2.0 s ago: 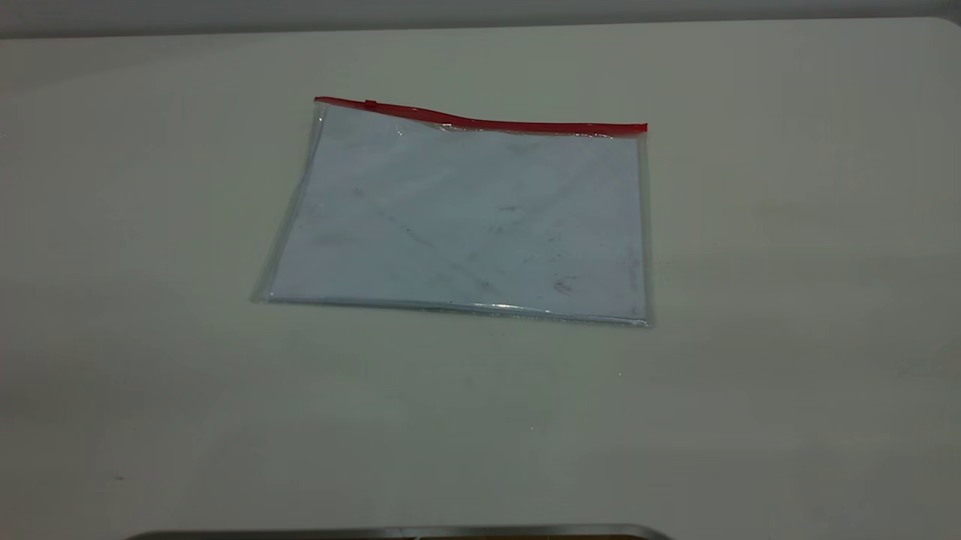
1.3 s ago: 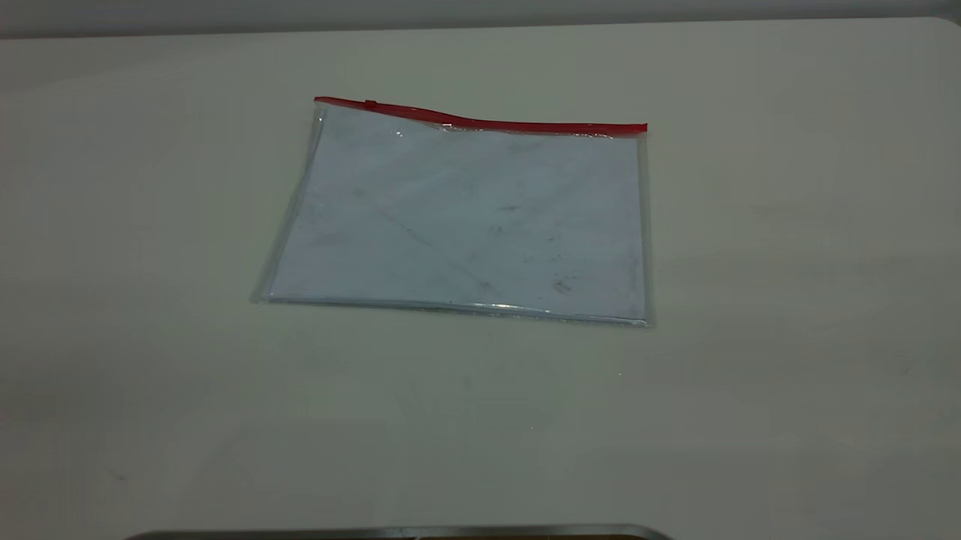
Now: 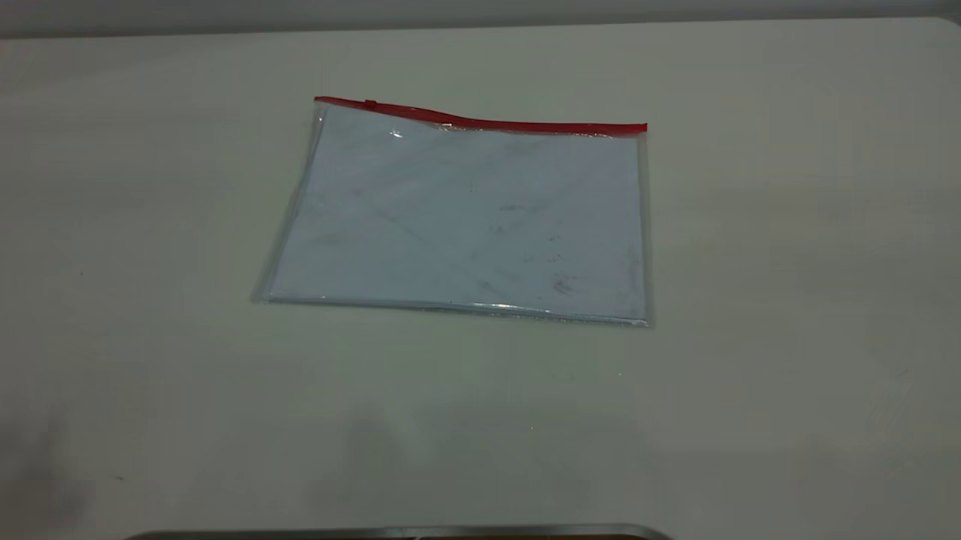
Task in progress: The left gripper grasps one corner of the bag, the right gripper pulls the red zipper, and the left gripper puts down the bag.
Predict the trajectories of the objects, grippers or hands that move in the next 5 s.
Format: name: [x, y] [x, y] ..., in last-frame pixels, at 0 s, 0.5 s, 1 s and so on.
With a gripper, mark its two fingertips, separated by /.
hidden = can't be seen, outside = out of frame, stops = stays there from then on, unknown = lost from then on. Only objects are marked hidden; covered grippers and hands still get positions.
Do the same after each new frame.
clear plastic bag with red zipper: [467, 214] [467, 214] [467, 214] [467, 214] [467, 214] [468, 214] [471, 215] [467, 230] [469, 249] [485, 257] [500, 265]
robot's left gripper: outside outside [189, 87]/[240, 83] [271, 122]/[313, 121] [295, 113]/[335, 112] [322, 130]/[357, 126] [361, 120]/[363, 120] [363, 97]/[362, 100] [404, 96]/[401, 100] [445, 97]/[443, 101] [461, 91]/[459, 95]
robot's right gripper: outside outside outside outside outside outside outside [847, 37]/[912, 10] [612, 82]/[651, 52] [466, 63]/[498, 39] [475, 93]/[509, 70]

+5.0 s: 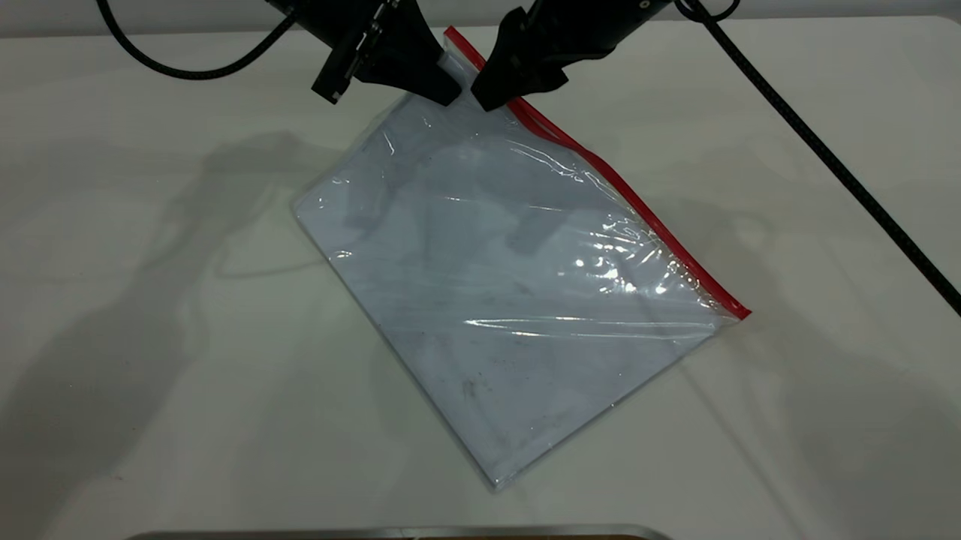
clear plastic bag with red zipper: [502, 266] [503, 265] [505, 264] [505, 245] [508, 214] [513, 229] [489, 250] stops
robot's left gripper: [461, 92]/[459, 96] [463, 91]/[462, 95] [463, 91]/[462, 95] [460, 66]/[459, 70] [421, 36]/[420, 39] [418, 68]/[417, 71] [389, 36]/[404, 59] outside outside outside outside
robot's right gripper: [476, 90]/[510, 68] [484, 82]/[502, 71] [493, 79]/[497, 77] [565, 109]/[567, 108] [689, 181]/[691, 181] [768, 216]/[773, 216] [769, 179]/[805, 173] outside outside outside outside

